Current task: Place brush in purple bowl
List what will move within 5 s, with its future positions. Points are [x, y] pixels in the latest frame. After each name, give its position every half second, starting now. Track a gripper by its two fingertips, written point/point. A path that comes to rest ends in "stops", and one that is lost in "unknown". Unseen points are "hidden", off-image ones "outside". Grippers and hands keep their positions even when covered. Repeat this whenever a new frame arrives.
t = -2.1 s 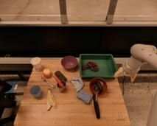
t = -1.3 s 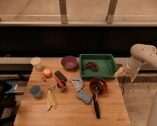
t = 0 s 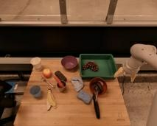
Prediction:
robot's right gripper: [116, 77]/[132, 81] [108, 74]/[124, 76] [102, 74]/[117, 73] [100, 80]/[116, 78] [97, 87]/[112, 85] [96, 88]/[111, 85] [91, 91]/[106, 87] [87, 93]/[102, 89] [88, 93]/[102, 90] [90, 94]/[103, 91] [95, 92]/[100, 92]

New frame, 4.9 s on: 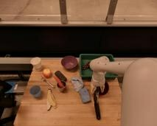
black-handled dish brush: [98, 100] [99, 97] [100, 95] [98, 87] [91, 78] [91, 78] [85, 75] [80, 71] [77, 67] [76, 64] [77, 60]
red bowl: [100, 87] [99, 86] [97, 86] [96, 85] stops
robot's right gripper: [94, 93]/[101, 92] [98, 90]/[99, 90] [100, 86]/[101, 86] [97, 79]/[98, 79] [90, 71]/[91, 71] [89, 70]/[90, 70] [85, 68]/[86, 68] [74, 65]/[74, 64] [72, 62]/[72, 61] [73, 57]/[74, 57] [75, 55]/[75, 55]

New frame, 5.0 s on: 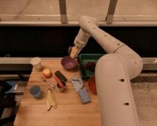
black-handled dish brush: [77, 60] [77, 60] [78, 59] [77, 58] [76, 59] [76, 61] [77, 62] [76, 63] stops
robot's right gripper: [75, 55]/[75, 55] [74, 56]/[75, 55] [75, 54]/[76, 53] [75, 54]/[75, 53] [73, 55]/[73, 54] [73, 58]/[73, 57] [74, 58]/[74, 58] [73, 58]/[73, 58] [72, 59]/[73, 59] stops

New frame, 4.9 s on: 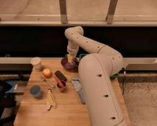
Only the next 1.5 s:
black-handled dish brush: [76, 64] [76, 64] [77, 65] [79, 66]
robot's right gripper: [72, 60]/[73, 59] [70, 63]/[75, 57] [69, 64]/[76, 55] [69, 64]/[76, 55]

